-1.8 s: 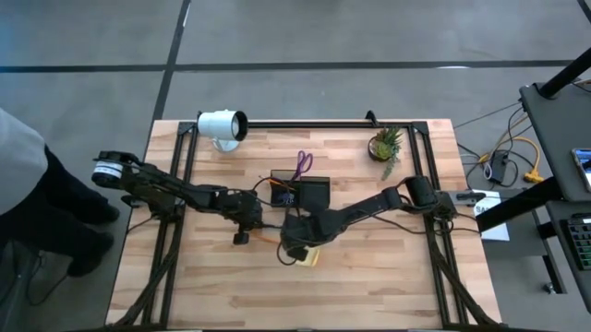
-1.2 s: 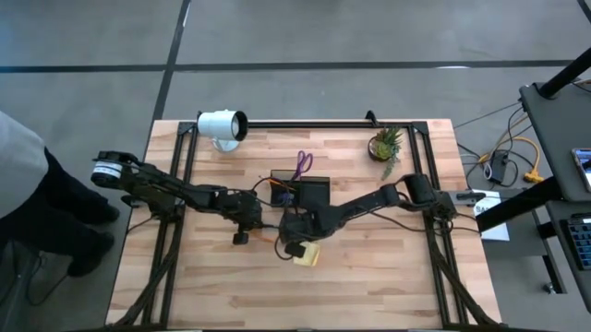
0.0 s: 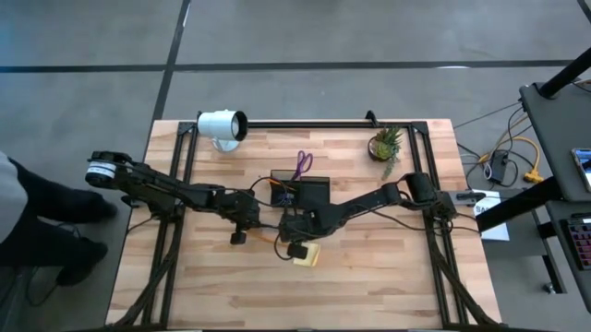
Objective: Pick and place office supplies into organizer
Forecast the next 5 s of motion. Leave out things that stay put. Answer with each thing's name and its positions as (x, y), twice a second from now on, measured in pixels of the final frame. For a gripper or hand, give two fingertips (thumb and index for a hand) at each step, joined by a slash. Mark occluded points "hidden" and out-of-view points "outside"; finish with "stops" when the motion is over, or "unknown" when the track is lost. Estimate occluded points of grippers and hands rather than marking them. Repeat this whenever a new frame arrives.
black pen: (267, 226) (267, 226) (268, 223) (268, 222) (267, 222) (266, 222) (266, 221) (266, 220) (265, 217) (261, 201) (267, 177)
robot's left gripper: (262, 224)/(262, 226) (263, 223)/(262, 226) (264, 219)/(263, 222) (264, 218)/(264, 220) (265, 218)/(265, 220) (262, 217)/(261, 219) (261, 210)/(259, 218) (261, 214)/(259, 223) (261, 219)/(261, 220) (255, 199)/(255, 199) (256, 161)/(256, 161)
robot's right gripper: (293, 230)/(293, 227) (291, 232)/(292, 229) (292, 230)/(292, 230) (293, 231)/(293, 230) (289, 231)/(289, 231) (290, 231)/(290, 231) (290, 231)/(290, 231) (290, 231)/(290, 231) (290, 231)/(290, 231) (302, 213)/(302, 213) (307, 204)/(307, 204)

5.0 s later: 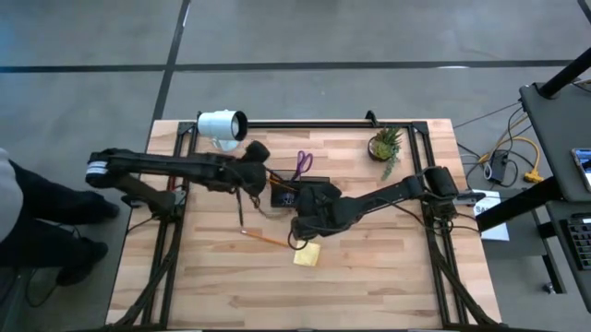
black pen: (267, 177) hidden hidden (280, 178) stops
robot's left gripper: (256, 161)/(256, 161) (269, 162)/(269, 162) (276, 161)/(272, 164) (252, 185)/(249, 193) (240, 214)/(239, 218) (245, 218)/(244, 223) (248, 221)/(247, 226) (248, 220)/(247, 225) (246, 225)/(244, 233) (247, 228)/(245, 234) (246, 231)/(246, 231)
robot's right gripper: (307, 204)/(307, 204) (309, 212)/(309, 212) (312, 213)/(312, 213) (308, 222)/(308, 222) (294, 244)/(294, 243) stops

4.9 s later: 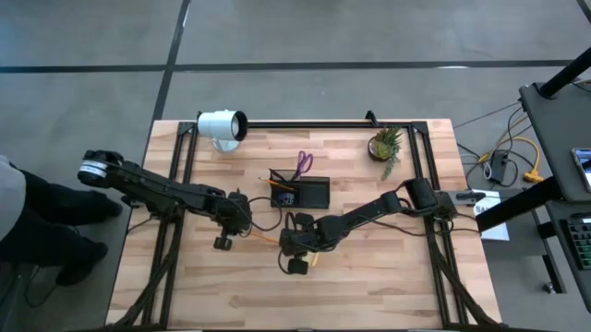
orange pencil: (264, 238) (263, 213) (261, 187) hidden hidden hidden (273, 172) stops
robot's left gripper: (246, 231)/(246, 232) (245, 214)/(245, 214) (240, 164)/(240, 165) (251, 154)/(251, 154) (264, 162)/(263, 164) (261, 155)/(259, 160) (234, 167)/(235, 172) (231, 192)/(234, 194) (240, 188)/(244, 189) (246, 196)/(249, 198) (250, 217)/(251, 218)
robot's right gripper: (290, 246)/(290, 245) (301, 232)/(301, 232) (309, 227)/(309, 227) (308, 226)/(308, 226) (308, 225)/(308, 225) (308, 225)/(308, 225) (309, 225)/(309, 225) (313, 221)/(313, 221) (311, 213)/(312, 212) stops

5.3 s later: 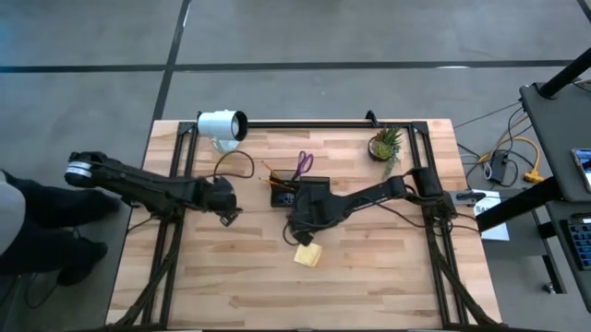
human hand: outside outside outside (12, 210)/(6, 219) (46, 166)/(40, 175) (70, 157)/(64, 166) (99, 179)/(93, 187) (88, 221)/(79, 233) (72, 246)/(63, 260) (69, 227)/(60, 240) (66, 187)/(56, 199)
robot's left gripper: (228, 202)/(229, 202) (221, 206)/(221, 206) (240, 230)/(241, 230) (222, 244)/(221, 244) (216, 253)/(216, 253) (221, 257)/(221, 258) (222, 258)/(222, 258) (218, 252)/(218, 252) (217, 253)/(217, 253) (218, 255)/(218, 255) (219, 248)/(219, 251)
robot's right gripper: (309, 220)/(312, 216) (304, 226)/(306, 222) (305, 227)/(307, 222) (287, 243)/(289, 238) (275, 241)/(275, 236) (275, 237)/(275, 231) stops

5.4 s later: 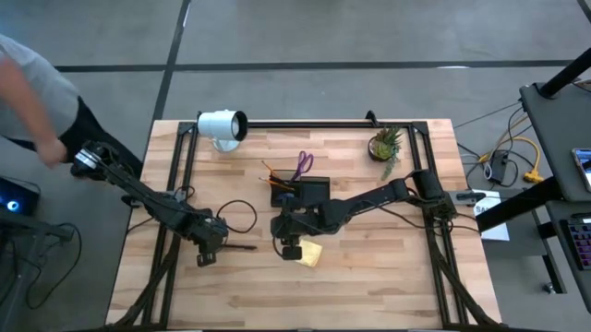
black pen: (236, 246) (239, 241) (244, 241) (247, 242) (248, 243) (249, 243) (252, 243) (253, 243) (254, 241) (253, 237) (251, 236)
human hand: (65, 155)/(54, 167) outside (25, 119)/(17, 129) outside outside outside outside outside outside outside outside
robot's left gripper: (218, 247)/(218, 250) (219, 249)/(219, 249) (223, 249)/(223, 249) (228, 250)/(228, 250) (233, 251)/(233, 251) (234, 252)/(234, 252) (239, 251)/(239, 251) (238, 250)/(238, 250) (242, 252)/(242, 252) stops

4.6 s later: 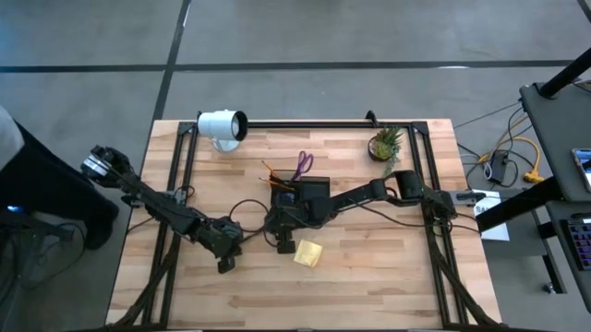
black pen: (252, 236) (250, 236) (249, 237) (251, 238) (252, 237) (256, 237) (258, 233) (265, 221) stops
robot's left gripper: (242, 254)/(243, 256) (240, 251)/(240, 252) (237, 247)/(237, 248) (239, 247)/(239, 248) (240, 245)/(241, 246) (245, 246)/(246, 247) (248, 239)/(249, 240) (239, 225)/(240, 226) (244, 224)/(245, 225) (249, 226)/(249, 228) (249, 226)/(249, 227)
robot's right gripper: (270, 232)/(270, 225) (270, 231)/(269, 223) (269, 228)/(268, 220) (269, 227)/(268, 220) (273, 228)/(271, 221) (274, 230)/(273, 225) (279, 229)/(278, 227) (279, 221)/(279, 221) (277, 223)/(275, 217) (278, 222)/(277, 214) (284, 223)/(284, 219)

